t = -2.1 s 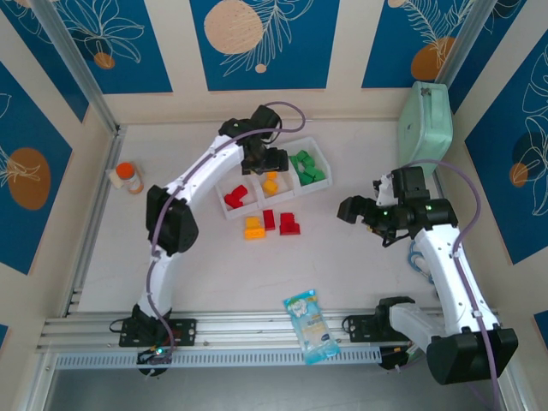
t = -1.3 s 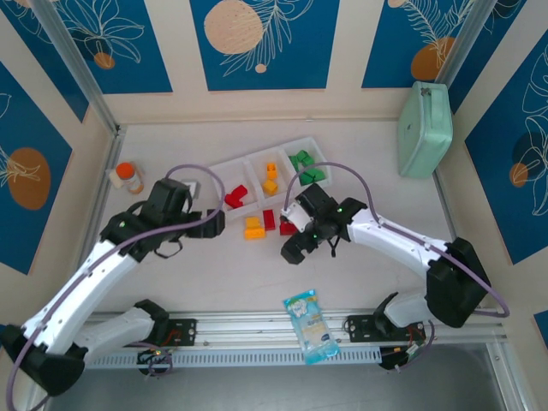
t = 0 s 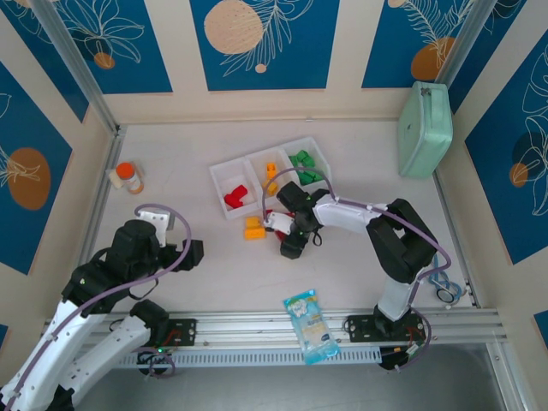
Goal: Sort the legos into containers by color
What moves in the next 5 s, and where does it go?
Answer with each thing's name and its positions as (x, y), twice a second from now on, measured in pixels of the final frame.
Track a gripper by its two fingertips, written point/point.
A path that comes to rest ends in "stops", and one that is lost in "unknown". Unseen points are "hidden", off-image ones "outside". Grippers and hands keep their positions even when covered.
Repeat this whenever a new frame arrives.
long red lego brick: (285, 233) (284, 236) (288, 238) (291, 238) hidden (234, 181) stops
robot's left gripper: (167, 240)/(199, 242) (168, 240)/(200, 243) (168, 240)/(199, 242) (166, 239)/(198, 240) (166, 238)/(198, 240) (165, 238)/(197, 240) (167, 238)/(198, 240) (169, 238)/(200, 240) (178, 238)/(207, 243) stops
robot's right gripper: (289, 252)/(294, 236) (277, 242)/(287, 228) (282, 237)/(289, 232) (273, 217)/(280, 213) (236, 175)/(242, 171) (231, 182)/(240, 177) (230, 171)/(257, 161) (287, 178)/(317, 182) (279, 206)/(306, 210) (275, 210)/(298, 212) (283, 217)/(299, 217)

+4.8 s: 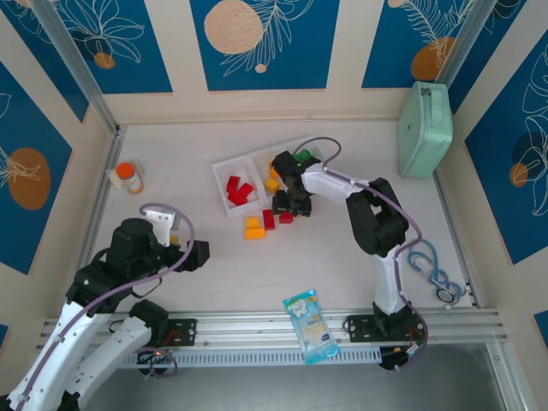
small red lego brick: (286, 218) (290, 218) (289, 214) hidden (236, 184) (234, 192) (233, 199) stops
robot's right gripper: (280, 214)/(298, 215) (287, 217)/(298, 217) (268, 189)/(280, 188) (241, 175)/(253, 173) (228, 173)/(240, 173) (229, 180)/(253, 180) (260, 202)/(282, 200) (265, 220)/(283, 218) (270, 222)/(285, 219) (286, 214)/(300, 213) (277, 210)/(297, 207)

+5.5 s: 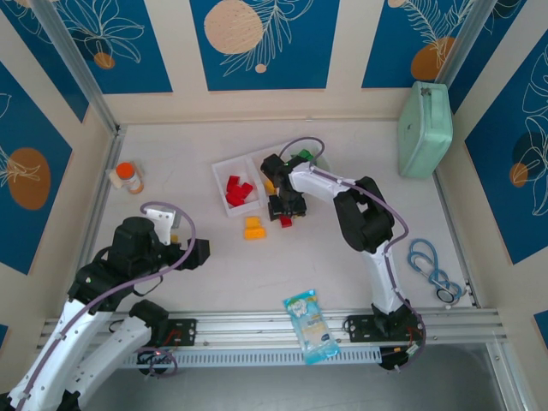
long red lego brick: (285, 218) (281, 207) (247, 185) (229, 181) (226, 184) stops
small yellow lego brick: (253, 223) (253, 223) (253, 223) (253, 223) (253, 223) (253, 223) (253, 223) (253, 223) hidden hidden (272, 155)
robot's right gripper: (279, 219)/(295, 216) (278, 207)/(285, 206) (237, 166)/(243, 165) (223, 174)/(239, 172) (231, 160)/(261, 161) (252, 211)/(281, 211) (243, 218)/(266, 217) (247, 224)/(266, 221) (252, 222)/(263, 220) (249, 169)/(260, 167) (268, 154)/(278, 154)

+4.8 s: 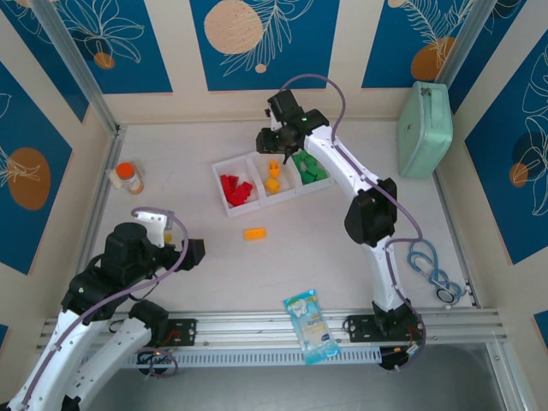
robot's left gripper: (172, 236)/(202, 240) (165, 235)/(196, 238) (178, 239)/(208, 242) (218, 249)/(245, 252) (233, 235)/(263, 233) (232, 228)/(262, 231) (238, 234)/(265, 236) (246, 237)/(267, 238) (247, 237)/(265, 237) (255, 214)/(272, 214) (261, 162)/(277, 162)
robot's right gripper: (263, 148)/(274, 148) (263, 160)/(273, 161) (262, 158)/(289, 160) (308, 180)/(338, 182) (312, 199)/(339, 204) (309, 204)/(336, 207) (310, 206)/(336, 208) (309, 208)/(336, 211) (307, 214)/(334, 215) (315, 218)/(344, 222) (322, 222)/(351, 229)

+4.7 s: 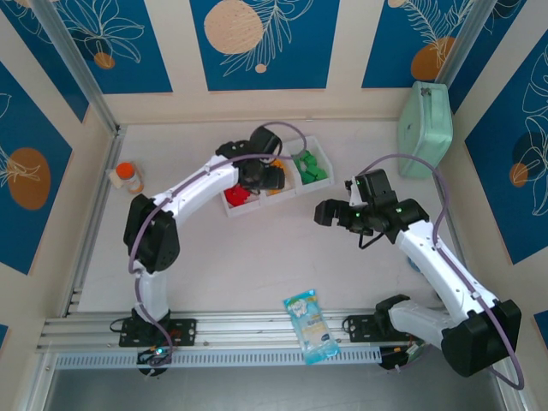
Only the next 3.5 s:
robot's left gripper: (259, 184)/(277, 184) (263, 164)/(278, 164) (256, 157)/(283, 158) (187, 165)/(218, 163) (128, 229)/(162, 219) (138, 225)/(171, 218) (154, 203)/(185, 202) (156, 198)/(186, 198)
robot's right gripper: (320, 217)/(348, 222) (326, 224)/(354, 233) (330, 220)/(359, 229) (344, 204)/(375, 210) (343, 219)/(374, 217) (351, 211)/(382, 209) (345, 195)/(373, 192) (345, 193)/(372, 191)

